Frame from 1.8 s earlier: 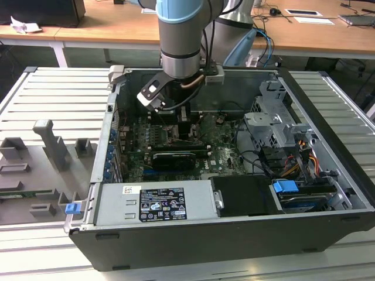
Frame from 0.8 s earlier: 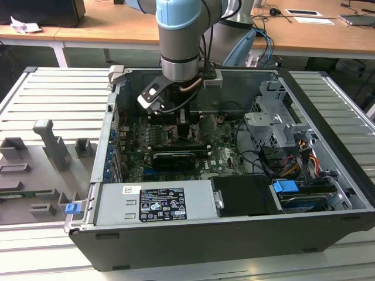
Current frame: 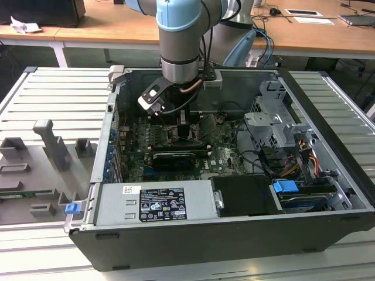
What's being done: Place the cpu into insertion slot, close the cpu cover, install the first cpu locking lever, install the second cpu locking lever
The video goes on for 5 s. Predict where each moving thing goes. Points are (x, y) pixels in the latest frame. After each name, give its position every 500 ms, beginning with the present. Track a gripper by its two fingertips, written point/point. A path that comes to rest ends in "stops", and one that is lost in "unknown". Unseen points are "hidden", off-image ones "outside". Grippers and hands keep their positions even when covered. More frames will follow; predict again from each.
gripper: (183, 143)/(182, 131) (183, 143)/(182, 131) (183, 143)/(182, 130) (183, 143)/(182, 129) (183, 142)/(182, 128) (183, 137)/(183, 131) (183, 134)/(183, 134) stops

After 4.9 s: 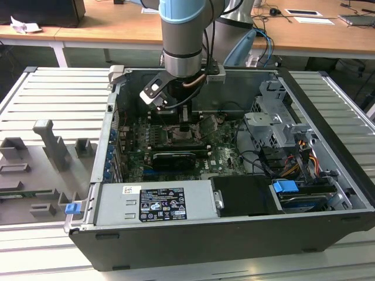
gripper: (185, 133)/(185, 133) (185, 130)/(185, 130) (188, 130)/(188, 130) (188, 129)/(188, 129) (188, 127)/(188, 127) (188, 124)/(188, 123) (189, 120)/(189, 120) (193, 120)/(193, 119) (195, 120)/(195, 119) (197, 120)/(197, 119) (199, 120)/(199, 119)

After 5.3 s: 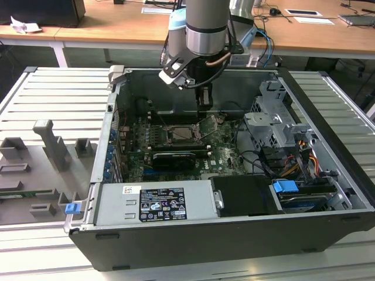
gripper: (201, 119)/(201, 119) (209, 119)/(209, 119) (214, 120)/(214, 119) (216, 120)/(216, 120) (219, 121)/(219, 121) (222, 121)/(222, 121) (223, 123)/(223, 122) (224, 124)/(224, 124) (220, 124)/(220, 124) (218, 124)/(218, 124) (216, 124)/(216, 124)

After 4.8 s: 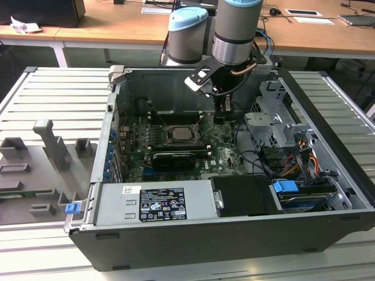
metal CPU socket cover: (204, 125) (203, 124) (202, 124) (200, 124) (199, 123) (198, 123) (197, 123) (196, 123) (193, 125) (190, 128) (187, 131)
gripper: (218, 124)/(217, 124) (215, 124)/(215, 124) (213, 125)/(213, 124) (210, 125)/(210, 124) (209, 125)/(209, 124) (207, 125)/(207, 124) (206, 125)/(206, 125) (204, 125)/(204, 125) (202, 125)/(202, 125) stops

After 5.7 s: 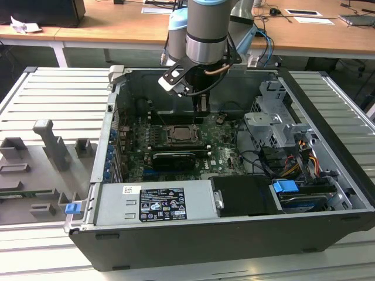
gripper: (198, 125)/(198, 125) (195, 125)/(195, 125) (190, 125)/(190, 125) (186, 125)/(186, 125) (182, 125)/(182, 125) (180, 125)/(180, 125) (180, 120)/(180, 120) stops

